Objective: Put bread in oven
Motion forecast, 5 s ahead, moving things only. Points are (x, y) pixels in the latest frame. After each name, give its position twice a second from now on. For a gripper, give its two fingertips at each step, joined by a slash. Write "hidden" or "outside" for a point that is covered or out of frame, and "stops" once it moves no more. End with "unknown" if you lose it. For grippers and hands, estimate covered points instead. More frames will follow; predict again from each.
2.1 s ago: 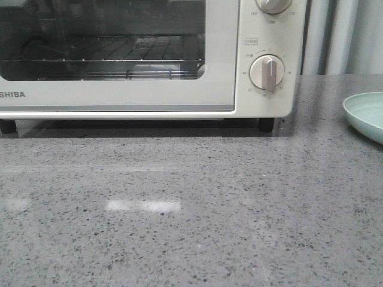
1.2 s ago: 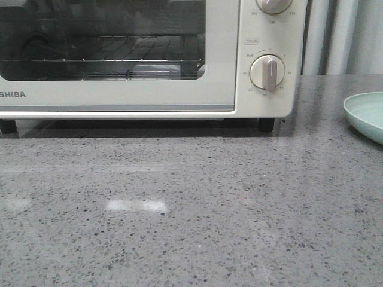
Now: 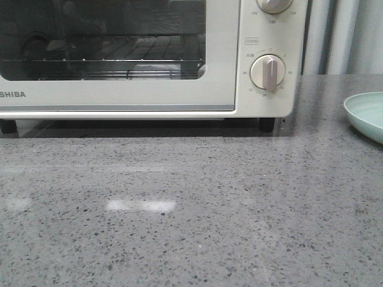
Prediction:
oven door with glass window: (118, 55) (118, 55) (118, 55) (118, 55) (118, 55) (119, 55) (121, 89) (123, 157) stops

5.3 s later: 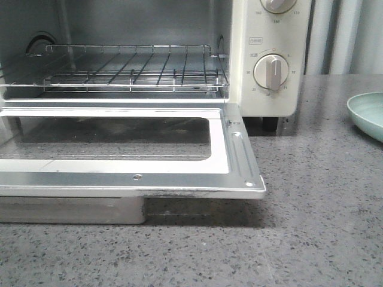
golden croissant: hidden hidden (367, 48) (299, 41) (230, 34) (162, 26) (157, 34) (153, 43) (150, 49) stops
black gripper: outside outside outside outside outside (181, 10)/(163, 5) (165, 23)/(150, 15) (150, 36)/(137, 26) (138, 46)/(127, 34) outside outside

